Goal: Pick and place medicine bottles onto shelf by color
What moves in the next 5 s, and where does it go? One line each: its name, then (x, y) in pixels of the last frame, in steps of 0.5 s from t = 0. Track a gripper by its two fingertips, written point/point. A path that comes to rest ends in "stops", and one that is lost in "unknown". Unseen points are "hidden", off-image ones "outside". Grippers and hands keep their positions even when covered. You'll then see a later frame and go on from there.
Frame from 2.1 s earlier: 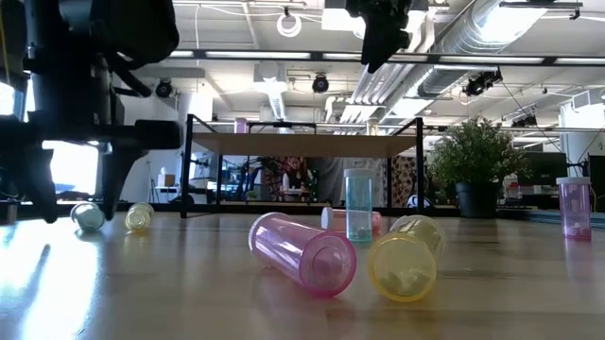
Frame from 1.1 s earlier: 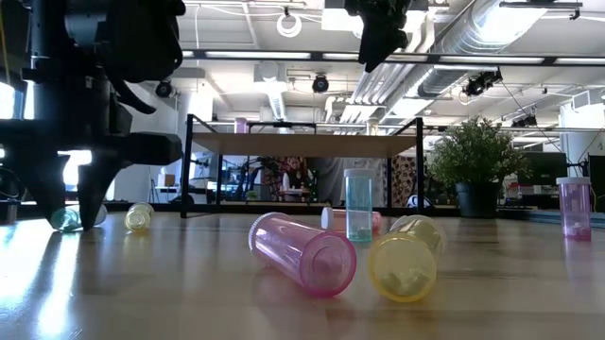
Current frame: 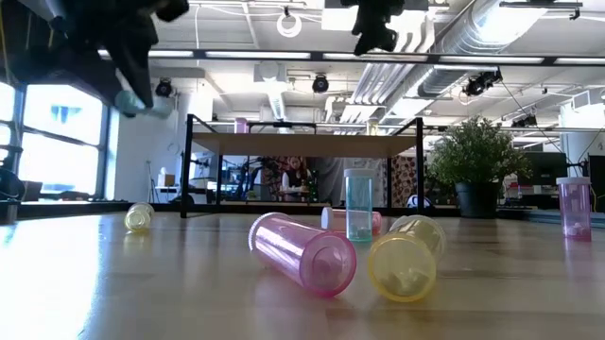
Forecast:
teal medicine bottle: (144, 105) (189, 53) (226, 17) (242, 2) hidden hidden hidden hidden hidden hidden (291, 46)
robot's left gripper: (136, 115)/(149, 107) (191, 57)/(198, 47) (233, 29)/(237, 19) outside outside outside outside outside (270, 2)/outside (252, 9)/outside (231, 8)/outside
robot's right gripper: (355, 36)/(357, 55) (331, 17)/(335, 40) outside outside outside outside outside outside outside outside (283, 51)/(287, 55)

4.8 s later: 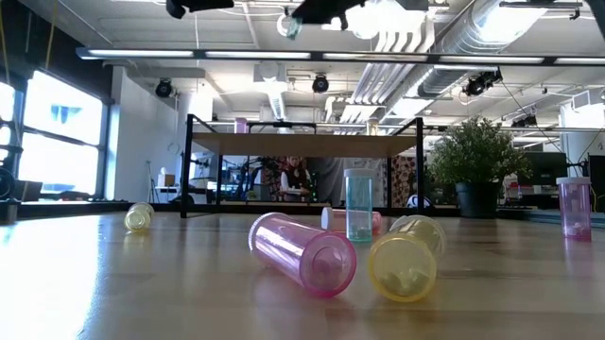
teal medicine bottle: (297, 20) (282, 84) (280, 120) (282, 129) (281, 129) (282, 131) (284, 132) stops
robot's left gripper: (236, 4)/outside (229, 18)/(244, 8) stops
robot's right gripper: (291, 17)/(295, 21) (276, 81)/(280, 84) (273, 112)/(277, 114) (276, 122)/(280, 124) (274, 120)/(278, 122) (276, 122)/(280, 124) (278, 124)/(283, 126) stops

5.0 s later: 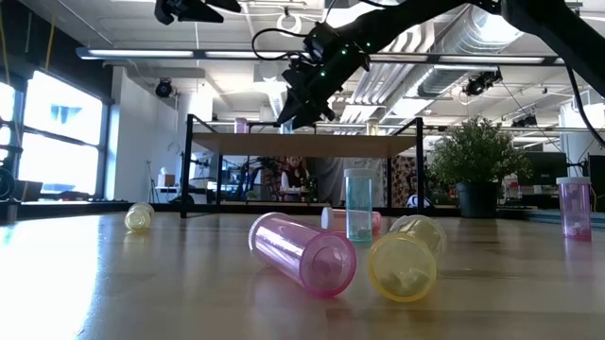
robot's left gripper: (225, 20)/(241, 11) (225, 20)/(241, 11) (218, 36)/(231, 22) (209, 49)/(219, 30) stops
robot's right gripper: (278, 122)/(287, 128) (282, 103)/(291, 110) (291, 68)/(299, 78) (313, 57)/(319, 72) (361, 58)/(361, 71) (452, 66)/(451, 81) outside outside outside outside outside

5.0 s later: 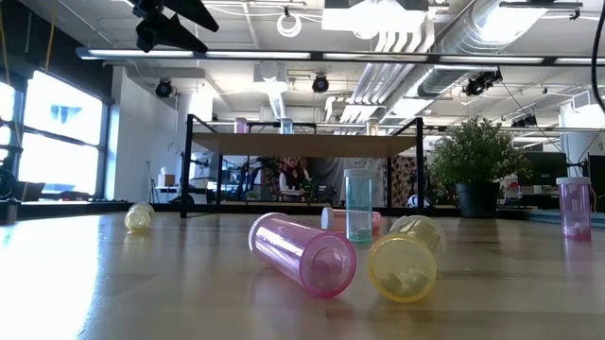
salmon-pink medicine bottle: hidden hidden hidden hidden hidden hidden (430, 86) (390, 79) (363, 75) (357, 79) (344, 102)
robot's left gripper: (208, 51)/(218, 31) (208, 51)/(219, 31) (208, 51)/(219, 31) (208, 51)/(219, 30) (209, 51)/(219, 30) (209, 50)/(218, 30) (210, 49)/(217, 30) (210, 49)/(217, 31) (209, 50)/(218, 33) (204, 64)/(217, 52) (200, 69)/(214, 59)
robot's right gripper: outside outside outside outside outside outside (531, 76)/(526, 93) (373, 62)/(377, 72) (359, 72)/(362, 77) (352, 74)/(356, 76) (341, 99)/(344, 100)

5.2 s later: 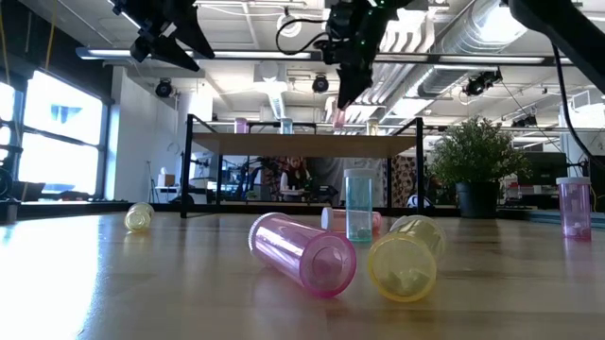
salmon-pink medicine bottle: (339, 112) (335, 125) (335, 129) stops
robot's right gripper: (339, 108)/(341, 110) (330, 123)/(332, 124) (333, 126)/(335, 127) (334, 126)/(336, 127) (333, 126)/(335, 127) stops

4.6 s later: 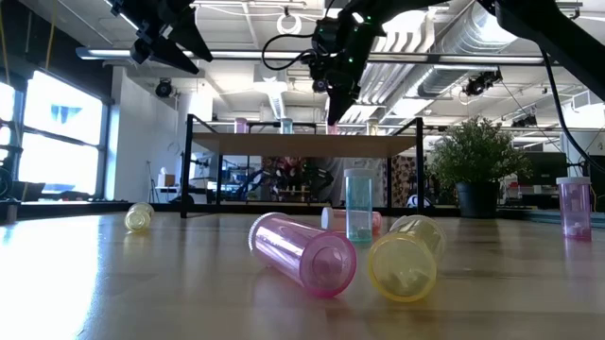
robot's right gripper: (330, 125)/(332, 126) (331, 125)/(334, 126) (330, 118)/(334, 118) (342, 105)/(347, 108) (351, 85)/(357, 94) (398, 80)/(408, 90) (453, 71)/(469, 82) (500, 84)/(520, 94) (564, 113)/(589, 122) (603, 123)/outside outside

